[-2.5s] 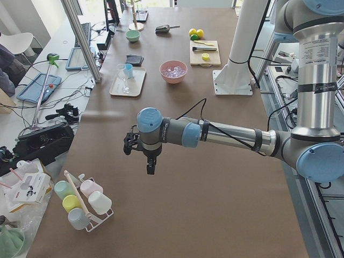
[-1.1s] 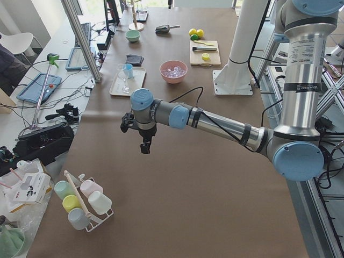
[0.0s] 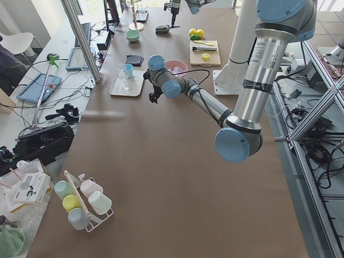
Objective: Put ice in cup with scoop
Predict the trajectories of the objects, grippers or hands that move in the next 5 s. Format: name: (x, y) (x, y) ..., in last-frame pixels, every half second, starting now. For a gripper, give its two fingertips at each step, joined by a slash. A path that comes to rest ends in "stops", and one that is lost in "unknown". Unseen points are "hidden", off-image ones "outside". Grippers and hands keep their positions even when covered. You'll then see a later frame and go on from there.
metal scoop: (165, 29) (165, 29) (165, 28) (165, 27) (163, 23) (161, 19) (164, 23) (168, 31) (173, 39) (174, 46) (175, 53)
robot's left gripper: (156, 103)/(167, 95) (165, 99)/(177, 94) (169, 96)/(181, 95) (170, 95)/(183, 95) (173, 90)/(185, 90) (172, 87)/(184, 87) (172, 86)/(184, 86) stops
robot's right gripper: (172, 29)/(173, 24) (174, 31)/(174, 27) (176, 30)/(176, 29) (175, 26)/(175, 25) (171, 15)/(170, 13) (172, 12)/(171, 11) (172, 15)/(170, 14) (178, 22)/(176, 21) (180, 26)/(177, 25) (179, 33)/(176, 33) (179, 40)/(177, 40)

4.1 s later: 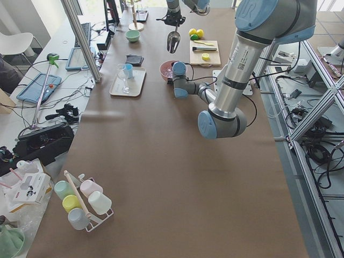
metal scoop: (174, 41) (174, 48) (175, 55) (175, 62) (175, 63) (173, 63) (172, 64) (171, 62) (170, 60) (169, 58) (163, 54)
clear ice cubes: (172, 71) (172, 71) (172, 72) (169, 73) (167, 73) (164, 77) (158, 86) stops
robot's right gripper: (180, 27)/(177, 27) (179, 35)/(176, 34) (180, 42)/(177, 41) (180, 48)/(177, 47) (180, 49)/(177, 49) (178, 53)/(176, 52) (178, 55)/(176, 54) (178, 55)/(176, 54) (177, 56)/(175, 54) (179, 53)/(177, 52) (178, 51)/(176, 50)

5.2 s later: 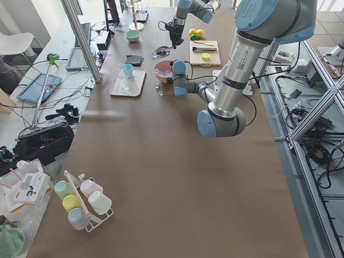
metal scoop: (162, 52) (151, 52) (140, 51) (134, 50) (136, 48) (138, 46) (144, 39) (150, 30) (158, 25) (164, 25) (166, 28)
robot's left gripper: (171, 84)/(182, 83) (171, 84)/(183, 83) (171, 85)/(183, 85) (172, 85)/(184, 85) (170, 85)/(182, 86) (167, 86)/(180, 85) (161, 92)/(172, 86) (148, 109)/(157, 100) (139, 126)/(148, 116) (132, 150)/(142, 138) (137, 181)/(146, 164)
robot's right gripper: (175, 50)/(173, 48) (162, 45)/(160, 44) (151, 45)/(150, 44) (146, 44)/(144, 42) (146, 43)/(145, 41) (150, 39)/(148, 38) (159, 30)/(158, 29) (166, 25)/(166, 24) (172, 24)/(172, 22) (175, 26)/(175, 25) (176, 27)/(177, 24)

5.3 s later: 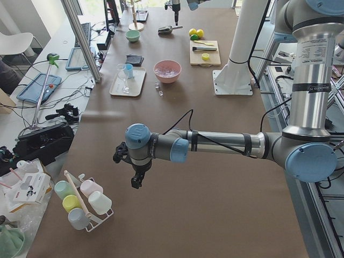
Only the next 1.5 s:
robot's right gripper: (177, 26)/(177, 21) (175, 19)/(176, 15) (176, 13)/(177, 9) (178, 8)/(178, 4)

